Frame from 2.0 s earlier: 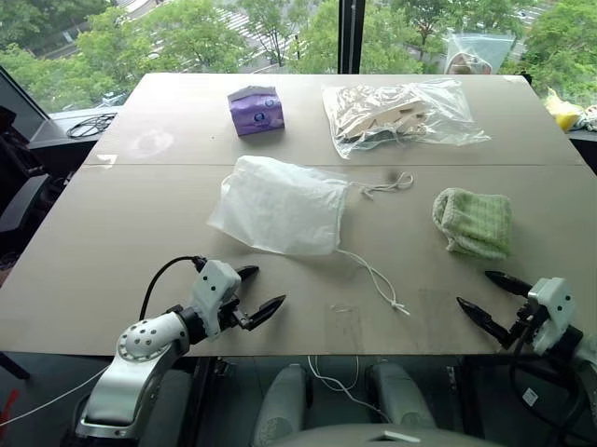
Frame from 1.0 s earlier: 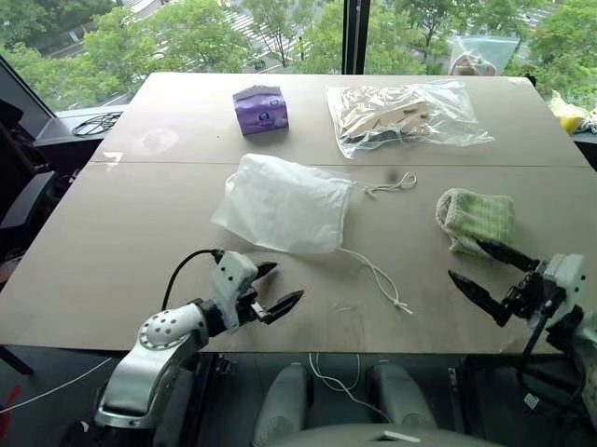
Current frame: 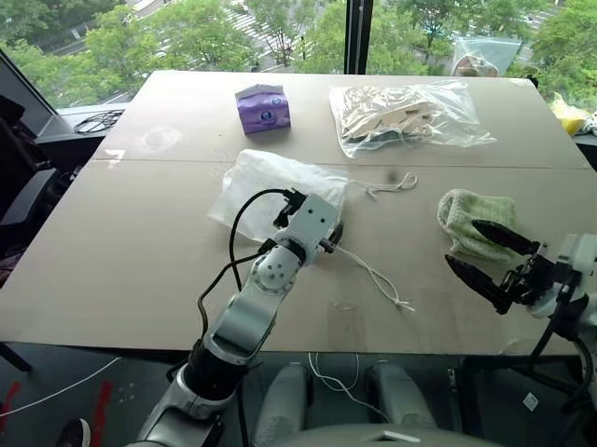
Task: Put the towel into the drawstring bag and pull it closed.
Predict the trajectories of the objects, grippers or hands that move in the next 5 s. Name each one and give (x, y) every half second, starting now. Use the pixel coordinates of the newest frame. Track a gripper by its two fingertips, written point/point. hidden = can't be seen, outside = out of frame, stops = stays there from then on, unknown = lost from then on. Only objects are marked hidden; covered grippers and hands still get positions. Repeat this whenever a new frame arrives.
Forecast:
white drawstring bag: (281, 201) (280, 200) (275, 183) (273, 179) (277, 179) (279, 179) (308, 174) (320, 175) (323, 178) (336, 185) (342, 181)
green towel: (477, 223) (477, 223) (477, 223) (477, 223) (468, 221) (433, 211) (399, 201) (374, 223) (378, 254) (386, 240) (359, 246)
left gripper: (319, 209)/(342, 223) (331, 210)/(348, 218) (312, 202)/(316, 205) (299, 196)/(303, 197) (299, 196)/(303, 197) (300, 195)/(304, 197) (319, 186)/(324, 189) (333, 188)/(337, 191) (341, 191)/(344, 194) (346, 197)/(349, 200) (356, 212)/(358, 215)
right gripper: (444, 254)/(471, 221) (439, 253)/(466, 221) (439, 253)/(467, 222) (481, 222)/(521, 220) (476, 221)/(472, 210) (443, 222)/(440, 214) (410, 203)/(408, 198) (382, 225)/(380, 221) (386, 260)/(385, 256) (396, 248)/(396, 245) (367, 257)/(368, 253)

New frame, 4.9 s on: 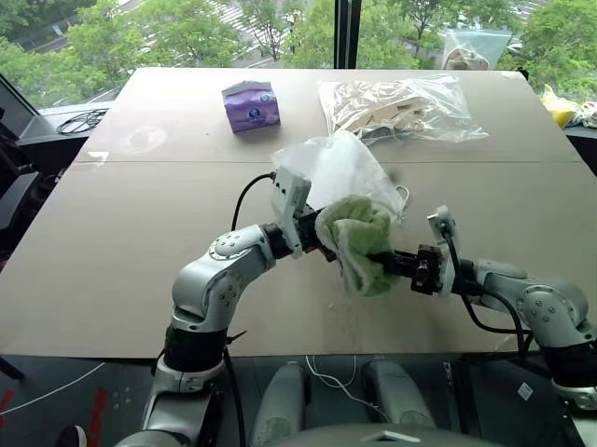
white drawstring bag: (340, 183) (349, 173) (304, 165) (312, 108) (312, 112) (324, 165) (331, 177) (309, 159) (307, 180) (312, 186) (315, 182)
green towel: (357, 244) (368, 252) (392, 186) (389, 165) (383, 186) (377, 214) (374, 235) (369, 201) (366, 213) (369, 228) (368, 231)
left gripper: (353, 210)/(354, 213) (369, 218)/(372, 222) (378, 226)/(380, 230) (375, 206)/(378, 210) (373, 187)/(376, 190) (368, 195)/(371, 198) (369, 221)/(372, 225) (376, 238)/(378, 241) (373, 227)/(375, 229) (363, 218)/(365, 221) (360, 224)/(362, 228)
right gripper: (367, 258)/(368, 254) (368, 252)/(368, 248) (399, 185)/(402, 181) (399, 160)/(403, 156) (387, 175)/(392, 171) (383, 212)/(386, 207) (375, 238)/(377, 234) (384, 200)/(388, 196) (384, 205)/(389, 198) (390, 228)/(397, 217) (374, 240)/(393, 221)

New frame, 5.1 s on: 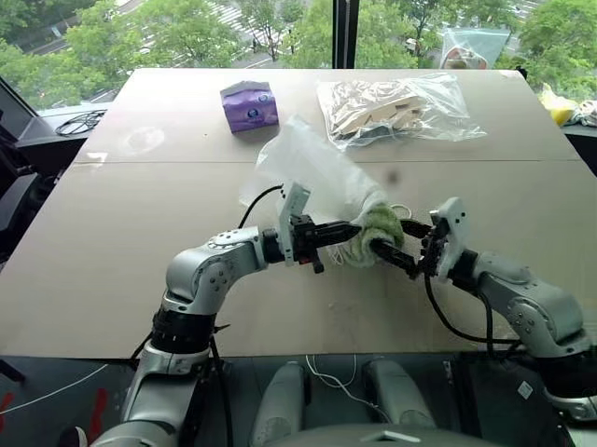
white drawstring bag: (315, 182) (309, 173) (314, 157) (325, 182) (320, 173) (316, 165) (315, 163) (320, 174) (322, 187) stops
green towel: (368, 232) (352, 218) (354, 187) (345, 193) (342, 191) (338, 190) (337, 190) (340, 195) (345, 201) stops
left gripper: (359, 225)/(361, 229) (369, 230)/(371, 233) (377, 232)/(379, 235) (378, 223)/(379, 226) (367, 209)/(369, 212) (357, 195)/(359, 198) (354, 191)/(355, 194) (358, 195)/(360, 198) (358, 195)/(360, 198) (352, 190)/(353, 193) (350, 190)/(352, 193)
right gripper: (370, 243)/(392, 222) (357, 232)/(375, 218) (365, 198)/(379, 185) (351, 197)/(366, 189) (348, 204)/(361, 198) (344, 212)/(357, 206) (342, 212)/(353, 208) (350, 197)/(358, 190) (365, 200)/(373, 193) (401, 234)/(420, 224) (393, 219)/(411, 213)

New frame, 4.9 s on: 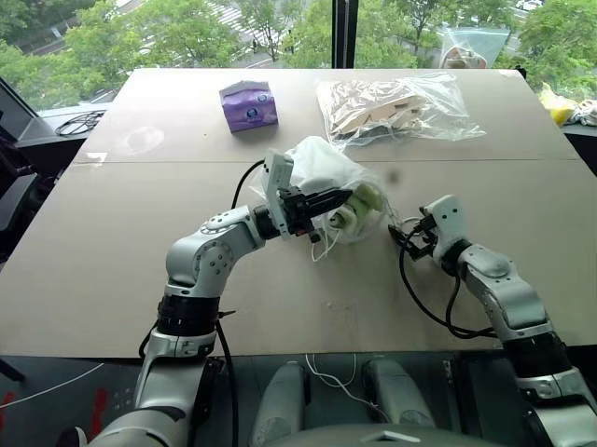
white drawstring bag: (322, 188) (323, 187) (322, 187) (322, 187) (322, 187) (322, 187) (325, 156) (328, 126) (336, 118) (359, 135) (361, 157)
green towel: (348, 200) (350, 200) (351, 200) (351, 200) (351, 200) (351, 200) (342, 181) (334, 162) (338, 160) (358, 156) (360, 166)
left gripper: (351, 190)/(353, 193) (349, 190)/(351, 193) (302, 197)/(315, 221) (350, 248)/(366, 284) (343, 241)/(364, 275) (348, 245)/(366, 269) (286, 151)/(299, 166) (225, 57)/(232, 62) (191, 22)/(196, 23) (186, 77)/(190, 78) (206, 120)/(212, 121)
right gripper: (388, 225)/(409, 218) (413, 196)/(417, 193) (421, 196)/(424, 193) (415, 194)/(419, 191) (415, 194)/(419, 191) (415, 194)/(419, 191) (461, 119)/(468, 117) (506, 45)/(517, 44) (542, 17)/(556, 15) (552, 98)/(561, 96) (494, 135)/(501, 131)

